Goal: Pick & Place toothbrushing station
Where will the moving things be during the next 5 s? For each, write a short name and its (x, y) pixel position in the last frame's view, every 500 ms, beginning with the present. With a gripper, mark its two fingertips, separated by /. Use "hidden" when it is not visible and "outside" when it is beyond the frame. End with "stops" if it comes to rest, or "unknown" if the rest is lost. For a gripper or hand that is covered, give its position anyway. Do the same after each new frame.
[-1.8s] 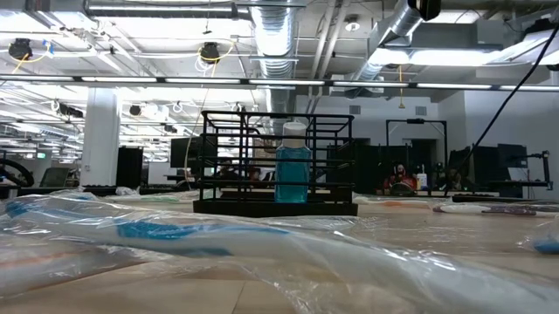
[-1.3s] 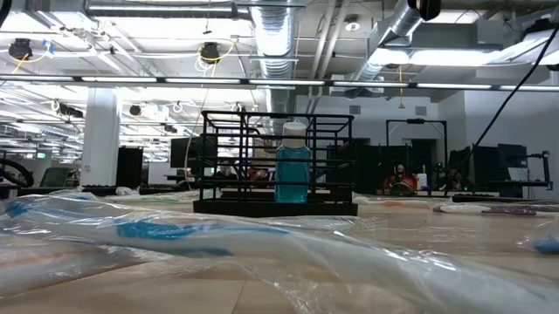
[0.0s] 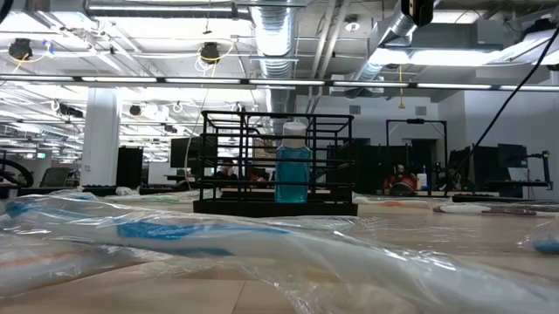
blue mouthwash bottle with white cap: hidden hidden hidden hidden hidden hidden hidden (199, 37) (392, 200) (498, 223) (498, 223)
robot's left gripper: outside outside outside outside outside outside outside (154, 45)/(164, 12) outside outside outside

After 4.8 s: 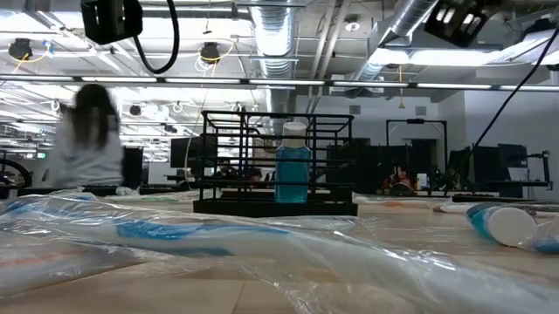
blue mouthwash bottle with white cap: (498, 223) (498, 223) (498, 223) (498, 223) (498, 223) (500, 224) (495, 223) (479, 221) (491, 223) (489, 223) (480, 223)
robot's right gripper: outside (495, 32)/(495, 32) (557, 120)/(504, 128) (526, 156)/(448, 153) (542, 203)/(463, 198) (539, 233)/(465, 224) (520, 234)/(457, 225) (511, 230)/(465, 225) (546, 233)/(465, 227) (549, 233)/(463, 227) (509, 217)/(446, 223)

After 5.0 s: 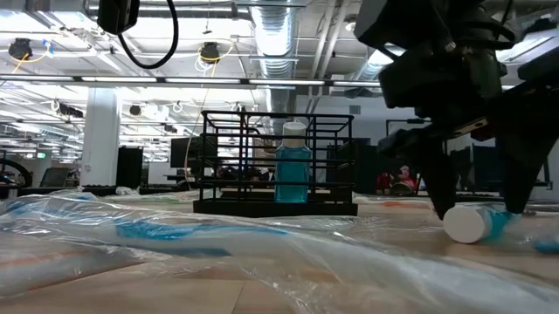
blue mouthwash bottle with white cap: (480, 223) (490, 224) (484, 223) (483, 222) (478, 222) (471, 220) (469, 220) (462, 209) (457, 186) (418, 134) (370, 74)
robot's right gripper: (509, 217)/(446, 223) (532, 219)/(455, 224) (529, 234)/(455, 234) (534, 244)/(460, 242) (534, 246)/(462, 244) (511, 246)/(473, 245) (510, 244)/(467, 244) (490, 230)/(458, 230) (476, 200)/(448, 204) (394, 72)/(377, 91) outside

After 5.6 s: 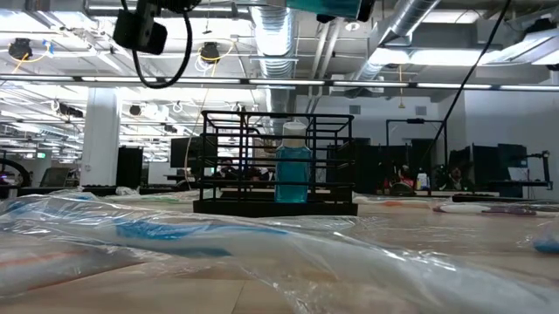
blue mouthwash bottle with white cap: (313, 2) (313, 2) (311, 4) (308, 6) (306, 7) (305, 7) (305, 7) (305, 6) (301, 12) (278, 22) (254, 31)
robot's left gripper: outside (246, 14)/outside (269, 9)/outside (271, 9)/outside (275, 10)/outside (276, 13)/outside (276, 11)/outside (277, 9)/outside (272, 11)/outside (248, 28)/(256, 11) (229, 28)/(237, 14)
robot's right gripper: (320, 2)/(320, 22) (321, 2)/(321, 23) (317, 7)/(318, 26) (313, 11)/(315, 29) (311, 11)/(313, 29) (311, 11)/(313, 29) (310, 12)/(312, 30) (308, 10)/(310, 31) outside/(317, 30) outside/(332, 9) outside/(338, 2)

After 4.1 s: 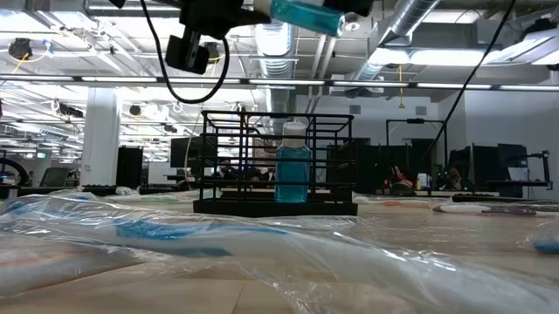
blue mouthwash bottle with white cap: (300, 13) (273, 25) (250, 32) (259, 38) (252, 51) (255, 73) (257, 95) (262, 115) (263, 140) (265, 151) (267, 152)
robot's left gripper: (268, 16)/outside (247, 23)/(254, 7) (231, 24)/(239, 10) (241, 23)/(249, 10) (236, 36)/(244, 25) (255, 61)/(263, 51) (241, 76)/(249, 68) (253, 101)/(261, 94) (254, 118)/(263, 112) (254, 127)/(262, 121) (257, 129)/(264, 123)
robot's right gripper: outside/(320, 24) outside/(335, 5) outside outside outside outside outside outside outside outside outside

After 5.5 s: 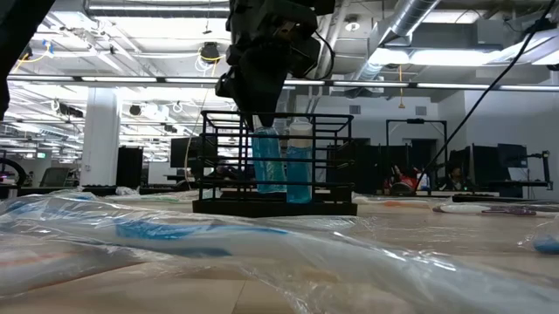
blue mouthwash bottle with white cap: (268, 152) (269, 151) (271, 151) (266, 161) (257, 160) stops
robot's left gripper: (258, 130)/(266, 124) (260, 129)/(268, 122) (262, 129)/(269, 122) (253, 132)/(267, 117) (242, 132)/(254, 118) (253, 123)/(263, 111) (260, 97)/(265, 92) (261, 85)/(261, 85) (263, 73)/(263, 73) (259, 36)/(259, 36) (193, 66)/(193, 66)

